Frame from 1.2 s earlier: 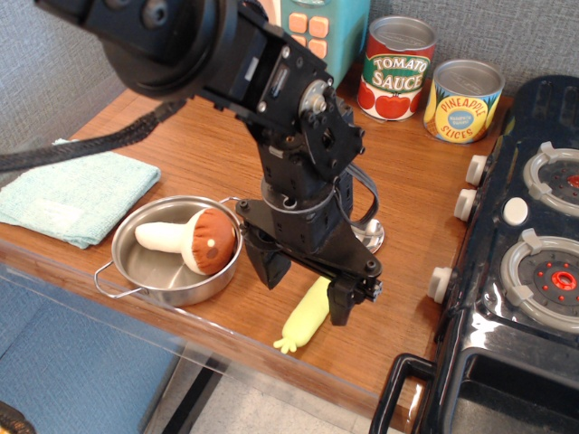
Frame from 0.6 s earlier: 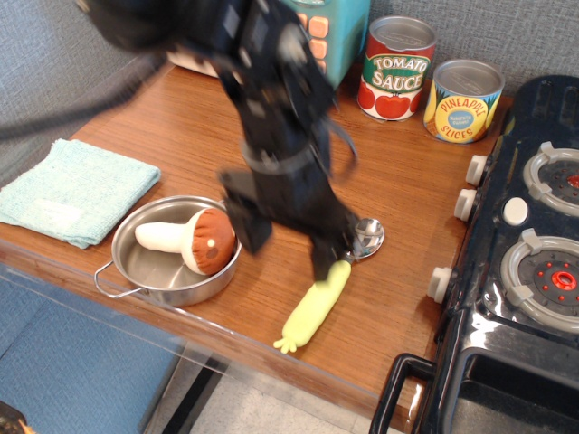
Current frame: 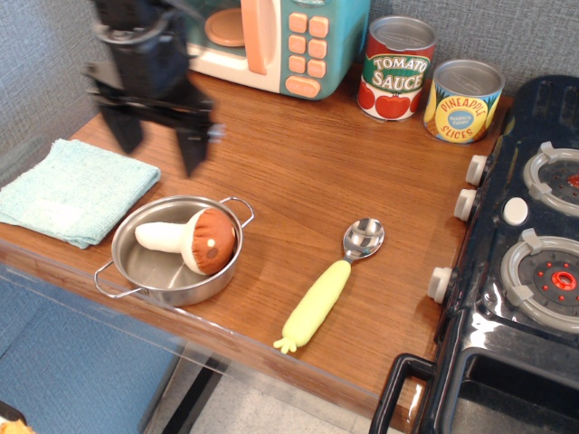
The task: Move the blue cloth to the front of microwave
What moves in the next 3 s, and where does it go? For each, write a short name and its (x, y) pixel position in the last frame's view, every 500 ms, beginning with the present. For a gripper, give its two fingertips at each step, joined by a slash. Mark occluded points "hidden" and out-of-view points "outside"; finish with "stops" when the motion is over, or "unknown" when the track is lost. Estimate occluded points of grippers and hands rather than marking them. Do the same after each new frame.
light blue cloth: (76, 192) (76, 192) (76, 192) (77, 185) (110, 166) (152, 145) (194, 124)
black robot gripper: (128, 153)/(190, 176) (11, 146)/(65, 164) (7, 185)/(59, 200) (16, 198)/(70, 211) (56, 161)/(109, 173) (103, 118)/(155, 127) (150, 74)/(202, 82)

